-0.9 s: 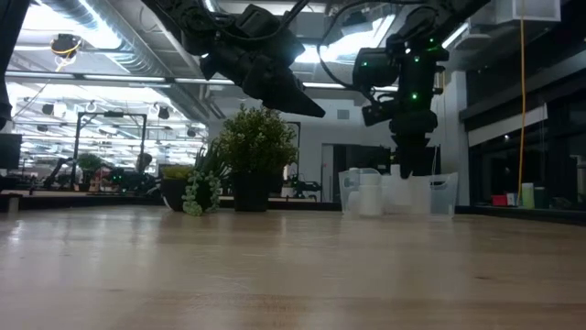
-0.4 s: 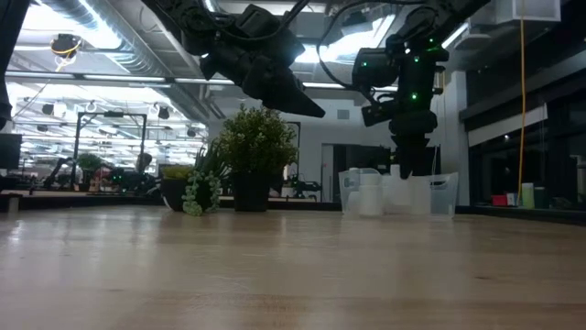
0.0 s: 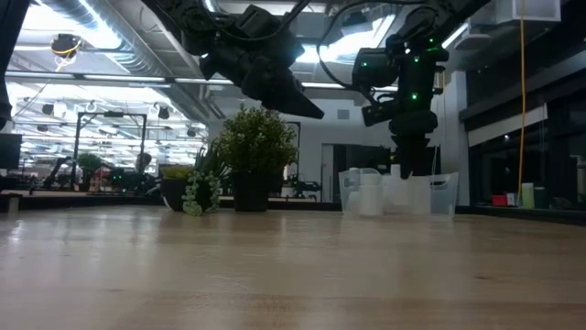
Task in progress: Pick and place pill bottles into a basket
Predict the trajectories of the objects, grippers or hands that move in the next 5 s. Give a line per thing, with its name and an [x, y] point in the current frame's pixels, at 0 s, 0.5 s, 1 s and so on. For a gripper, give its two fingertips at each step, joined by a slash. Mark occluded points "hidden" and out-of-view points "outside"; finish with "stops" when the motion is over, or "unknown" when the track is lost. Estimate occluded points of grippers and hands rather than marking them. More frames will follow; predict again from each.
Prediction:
robot's left gripper: [320, 115]/[320, 115] [319, 116]/[319, 116] [319, 116]/[319, 116] [329, 98]/[329, 98] [299, 39]/[299, 39] [255, 71]/[255, 71] [203, 71]/[203, 71] [176, 73]/[176, 73] [172, 89]/[172, 89] [166, 95]/[166, 95] [165, 92]/[165, 92]
robot's right gripper: [404, 178]/[403, 176] [405, 178]/[404, 176] [404, 170]/[404, 168] [404, 104]/[405, 105] [414, 117]/[414, 117] [430, 119]/[430, 119] [425, 112]/[424, 112] [423, 109]/[422, 109] [422, 108]/[422, 109] [422, 108]/[422, 109] [426, 78]/[426, 78]

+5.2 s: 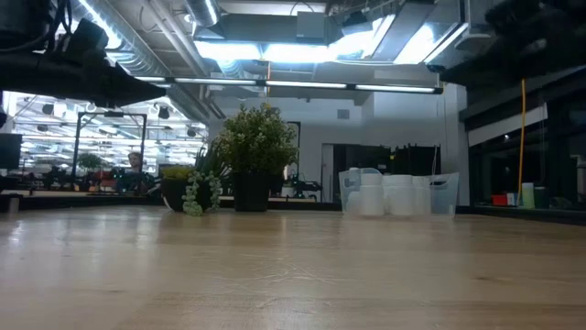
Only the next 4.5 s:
robot's right gripper: [440, 76]/[439, 76] [477, 68]/[476, 68] [468, 71]/[467, 72] [477, 72]/[475, 73] [476, 72]/[475, 73] [492, 60]/[490, 62] [497, 58]/[495, 59] stops

